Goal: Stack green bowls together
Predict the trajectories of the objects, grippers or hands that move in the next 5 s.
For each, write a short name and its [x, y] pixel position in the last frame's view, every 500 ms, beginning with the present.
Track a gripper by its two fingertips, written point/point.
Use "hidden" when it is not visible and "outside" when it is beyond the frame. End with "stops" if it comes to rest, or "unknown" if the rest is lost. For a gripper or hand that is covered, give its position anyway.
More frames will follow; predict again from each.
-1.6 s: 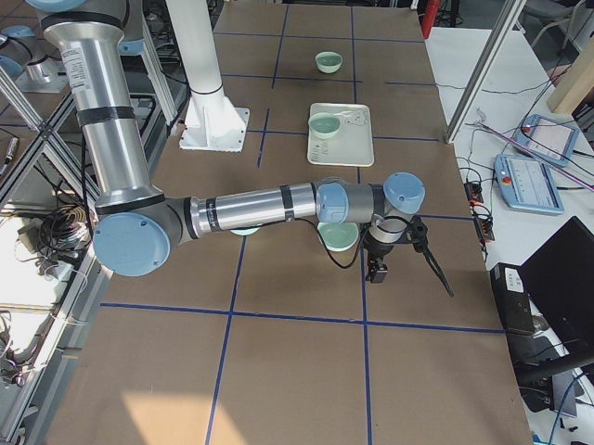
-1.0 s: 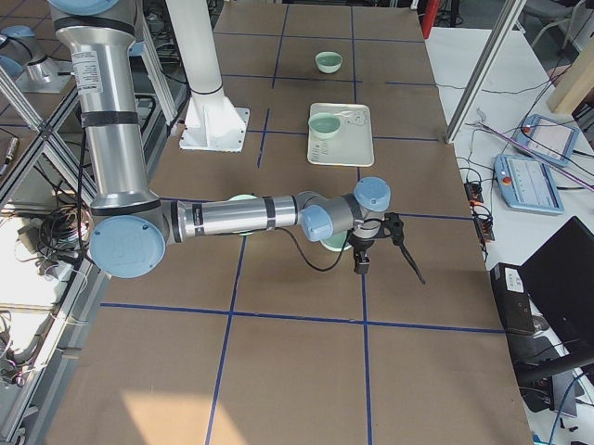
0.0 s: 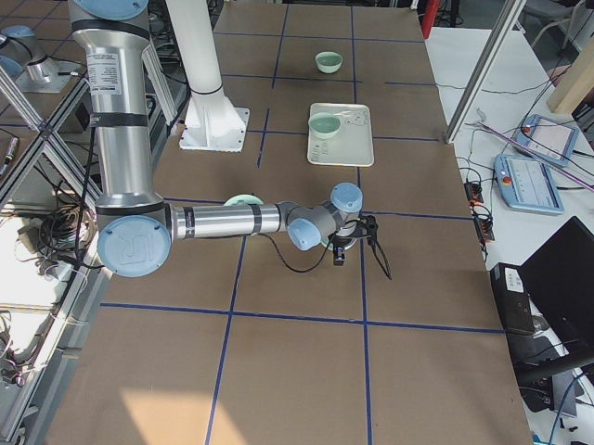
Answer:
light green bowl: [338, 234] hidden hidden hidden [327, 120] [325, 120] [324, 120] [325, 121] hidden hidden hidden
right gripper: [339, 265]/[339, 259] [338, 226]/[338, 221] [338, 187]/[338, 183] [329, 153]/[330, 150] [319, 130]/[321, 127] [316, 128]/[319, 125] [314, 128]/[318, 125] [314, 130]/[319, 126] [320, 140]/[325, 135] [326, 151]/[331, 146] [333, 162]/[337, 157]

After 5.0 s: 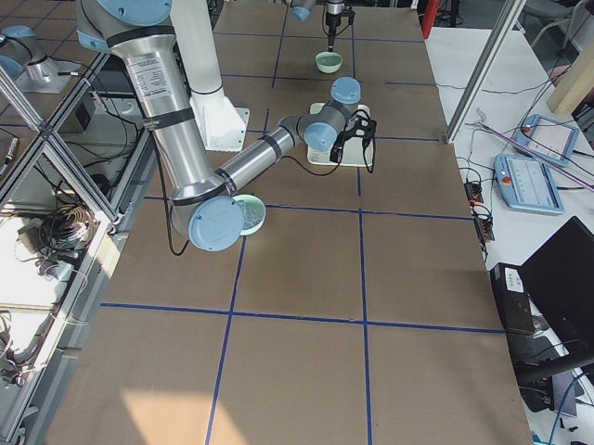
light green bowl: [329, 62] [329, 62] [329, 75] [329, 91] [329, 107] [327, 110] [326, 113] stops
right gripper: [333, 162]/[337, 157] [333, 162]/[337, 157] [335, 172]/[339, 166] [338, 183]/[341, 178] [341, 195]/[343, 189] [343, 197]/[345, 192] [345, 200]/[347, 194] [349, 208]/[352, 203] [370, 249]/[370, 244] [374, 260]/[374, 254] [377, 261]/[375, 255]
left gripper: [330, 53]/[330, 49] [329, 58]/[330, 54] [327, 71]/[328, 68] [326, 86]/[327, 82] [325, 101]/[326, 97] [326, 96]/[327, 92] [328, 91]/[328, 87] [331, 81]/[331, 76] [343, 37]/[343, 33] outside outside

